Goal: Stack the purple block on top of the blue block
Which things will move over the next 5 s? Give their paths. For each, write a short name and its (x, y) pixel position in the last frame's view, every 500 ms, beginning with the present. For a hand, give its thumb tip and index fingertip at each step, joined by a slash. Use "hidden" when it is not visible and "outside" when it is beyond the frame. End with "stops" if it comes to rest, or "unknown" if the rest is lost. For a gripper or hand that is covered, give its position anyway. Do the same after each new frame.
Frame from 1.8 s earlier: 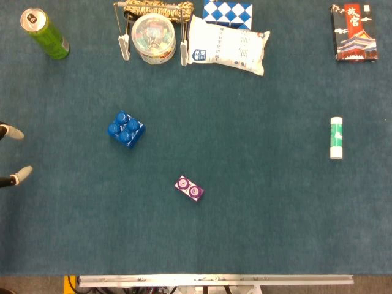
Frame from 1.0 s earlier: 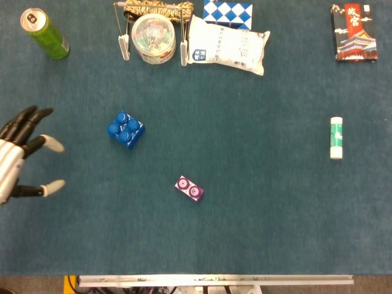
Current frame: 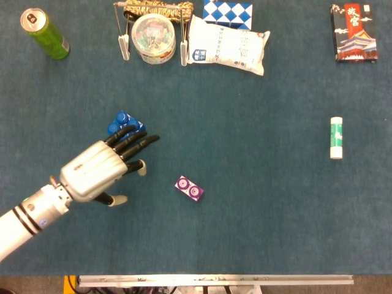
robot hand: (126, 198)/(143, 174) (143, 193)/(156, 172) (156, 188)/(167, 171) (159, 188)/(169, 171) (164, 190)/(174, 174) (171, 193)/(181, 177) (175, 192)/(185, 177) (179, 193)/(188, 178) (180, 194)/(191, 179) stops

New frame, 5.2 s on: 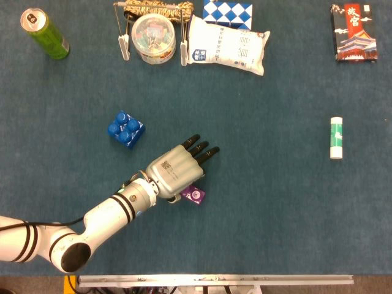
purple block: (190, 192) (190, 192) (187, 190) (177, 183) (156, 160) (138, 152) (131, 146) (118, 133) (108, 135) (114, 136) (118, 134)
robot hand: (180, 197)/(190, 182) (181, 197)/(189, 183) (176, 196)/(183, 181) (166, 189)/(174, 174) (145, 168)/(153, 152) (127, 159)/(136, 143) (119, 151)/(130, 136) (105, 137)/(117, 123) (96, 139)/(108, 124) (102, 139)/(114, 126) (106, 136)/(118, 123)

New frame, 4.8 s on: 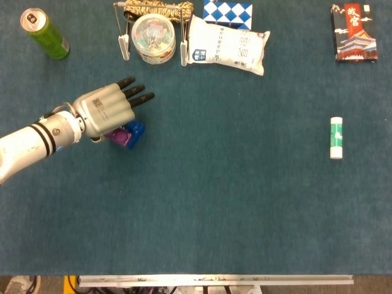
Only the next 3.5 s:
robot hand: (105, 137)/(116, 124) (107, 135)/(119, 123) (108, 137)/(120, 124) (108, 138)/(121, 125) (110, 139)/(123, 126) (108, 136)/(132, 120) (94, 130)/(129, 103) (55, 134)/(68, 100)

